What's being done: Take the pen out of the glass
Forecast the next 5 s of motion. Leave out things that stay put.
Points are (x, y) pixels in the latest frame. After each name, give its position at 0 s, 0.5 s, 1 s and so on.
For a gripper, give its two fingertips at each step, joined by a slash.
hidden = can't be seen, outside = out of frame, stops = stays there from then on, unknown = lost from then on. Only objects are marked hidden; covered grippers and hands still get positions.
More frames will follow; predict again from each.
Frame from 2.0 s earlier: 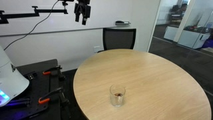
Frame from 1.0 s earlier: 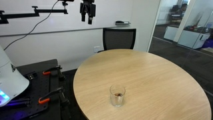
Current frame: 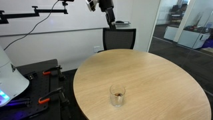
gripper: (115, 30)/(112, 30) (119, 33)/(121, 34) (120, 34)/(122, 35) (112, 33)/(120, 36) (107, 35)/(120, 37) (105, 47)/(120, 48) (105, 55)/(121, 56) (108, 60)/(124, 61) (111, 70)/(127, 71) (110, 73)/(127, 74) (110, 74)/(127, 76)

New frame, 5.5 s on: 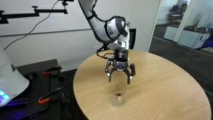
orange and black pen: (118, 95) (118, 95) (118, 95) (118, 95) (118, 95) (118, 93) (121, 83) (123, 73) (125, 65) (128, 61) (128, 57)
gripper: (111, 82)/(128, 84) (113, 89)/(127, 92) (113, 92)/(124, 94) (114, 95)/(122, 97) (117, 96)/(119, 97) (117, 95)/(119, 95) (113, 84)/(115, 84) (118, 69)/(120, 69) (130, 57)/(132, 57) (134, 53)/(135, 53) (134, 55)/(136, 54)

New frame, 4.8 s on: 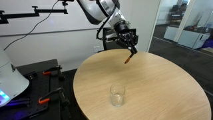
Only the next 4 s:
orange and black pen: (129, 58) (127, 56) (121, 53) (116, 53) (115, 58) (115, 65) (115, 70) (115, 72) (115, 72)
gripper: (134, 54)/(135, 53) (134, 54)/(135, 53) (129, 51)/(129, 50) (125, 51)/(125, 50) (122, 57)/(122, 56) (122, 62)/(122, 62) (123, 65)/(123, 64) (126, 59)/(125, 57) (125, 56)/(126, 54)

